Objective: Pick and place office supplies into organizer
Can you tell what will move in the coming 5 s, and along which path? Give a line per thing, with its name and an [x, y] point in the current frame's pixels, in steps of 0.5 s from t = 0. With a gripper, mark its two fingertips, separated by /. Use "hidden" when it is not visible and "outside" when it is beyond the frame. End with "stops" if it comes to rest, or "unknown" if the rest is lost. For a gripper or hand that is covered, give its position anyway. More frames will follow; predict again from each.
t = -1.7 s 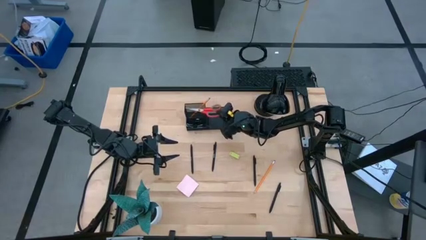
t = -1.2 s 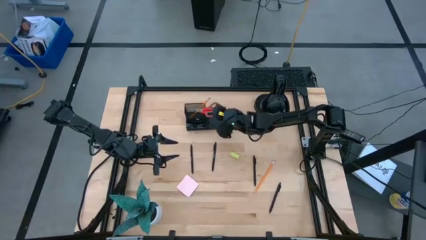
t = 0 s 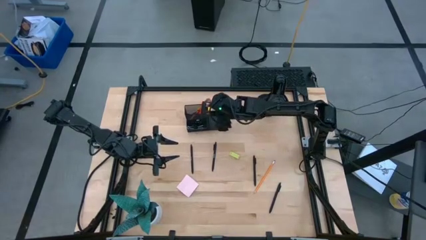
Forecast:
robot's right gripper: [210, 108]/[209, 107] [209, 106]/[207, 106] [207, 98]/[202, 96] [211, 114]/[210, 108] [227, 146]/[227, 139] [240, 165]/[241, 158] [240, 160]/[242, 155] [240, 164]/[240, 158] [239, 154]/[241, 148] [233, 153]/[235, 147] [231, 155]/[233, 150]

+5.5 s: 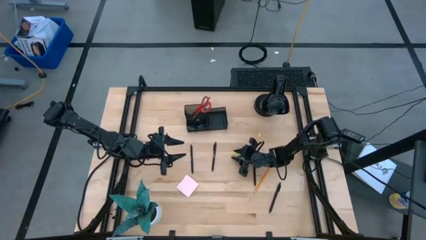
yellow eraser: [236, 154] [236, 155] [235, 158] [226, 158] [216, 149] [210, 139] [200, 131] [195, 125] stops
robot's left gripper: [186, 143]/[187, 154] [186, 143]/[187, 154] [186, 143]/[187, 154] [185, 142]/[187, 154] [185, 142]/[187, 154] [186, 142]/[187, 153] [183, 142]/[184, 154] [183, 144]/[183, 156] [183, 144]/[183, 156] [183, 144]/[183, 156] [183, 152]/[182, 164]
robot's right gripper: [232, 158]/[234, 152] [233, 156]/[234, 154] [230, 160]/[230, 158] [223, 159]/[223, 157] [209, 149]/[210, 147] [202, 137]/[202, 135] [196, 132]/[197, 129] [191, 122]/[191, 121] [192, 119]/[194, 116] [191, 121]/[194, 116] [197, 146]/[198, 140]

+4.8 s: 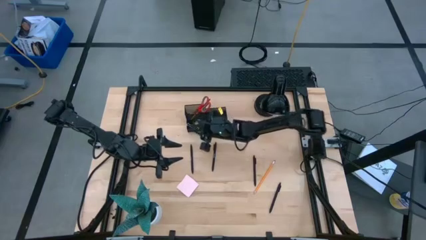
robot's left gripper: [183, 146]/[184, 158] [181, 153]/[181, 164] [190, 152]/[190, 168] [189, 175]/[184, 192] [181, 178]/[176, 193] [182, 174]/[175, 188] [187, 175]/[181, 188] [190, 177]/[183, 189] [190, 177]/[182, 190] [192, 178]/[184, 191] [194, 178]/[187, 190]
robot's right gripper: [193, 131]/[195, 126] [216, 161]/[215, 155] [238, 171]/[237, 166] [241, 171]/[241, 166] [244, 177]/[243, 172] [245, 175]/[244, 170] stops

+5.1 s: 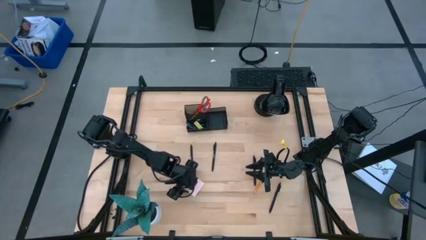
pink sticky note pad: [194, 186] [192, 186] [192, 186] [192, 186] [193, 186] [196, 186] [197, 184] [200, 179] [203, 172] [206, 165] [208, 163]
robot's left gripper: [194, 180]/[188, 190] [192, 182]/[187, 191] [196, 178]/[189, 195] [198, 178]/[190, 194] [197, 177]/[189, 193] [198, 178]/[192, 193] [200, 180]/[196, 190] [204, 174]/[201, 185] [208, 171]/[205, 182] [209, 160]/[208, 171] [209, 157]/[208, 168]
robot's right gripper: [245, 173]/[245, 168] [246, 173]/[246, 169] [246, 174]/[246, 169] [246, 173]/[246, 169] [244, 174]/[245, 169] [244, 176]/[244, 171] [244, 176]/[244, 171] [244, 177]/[244, 172] [244, 176]/[243, 172] [235, 178]/[234, 175] [225, 170]/[226, 169]

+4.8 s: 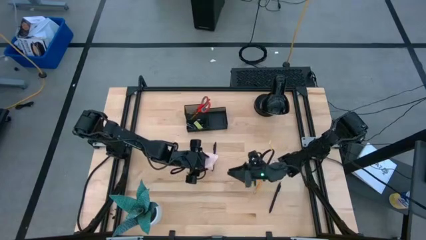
pink sticky note pad: [208, 161] [208, 164] [208, 165] [207, 166] [207, 172] [207, 181] [207, 188] stops
robot's left gripper: [209, 157]/[208, 168] [209, 156]/[208, 168] [209, 158]/[208, 170] [209, 160]/[207, 171] [209, 160]/[208, 171] [209, 160]/[208, 171] [207, 163]/[206, 174] [205, 168]/[204, 179] stops
robot's right gripper: [227, 173]/[229, 171] [222, 171]/[224, 169] [224, 185]/[224, 179] [219, 180]/[218, 173] [216, 181]/[214, 171] [222, 186]/[220, 175] [224, 187]/[221, 177] [220, 187]/[216, 181] [225, 181]/[220, 177] [230, 186]/[224, 183] [229, 187]/[223, 182]

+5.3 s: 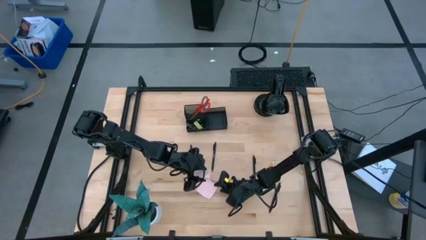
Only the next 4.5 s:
robot's left gripper: [207, 169]/[206, 180] [207, 174]/[205, 185] [206, 174]/[205, 185] [200, 165]/[200, 176] [206, 180]/[204, 191] [206, 180]/[204, 191] [207, 183]/[204, 195] [209, 184]/[205, 202] [208, 183]/[203, 201] [203, 170]/[200, 189]
robot's right gripper: [228, 186]/[222, 182] [226, 183]/[221, 179] [224, 178]/[220, 174] [221, 180]/[219, 173] [222, 185]/[222, 178] [218, 194]/[217, 186] [217, 194]/[216, 186] [218, 194]/[217, 186] [223, 196]/[222, 189] [226, 186]/[227, 184]

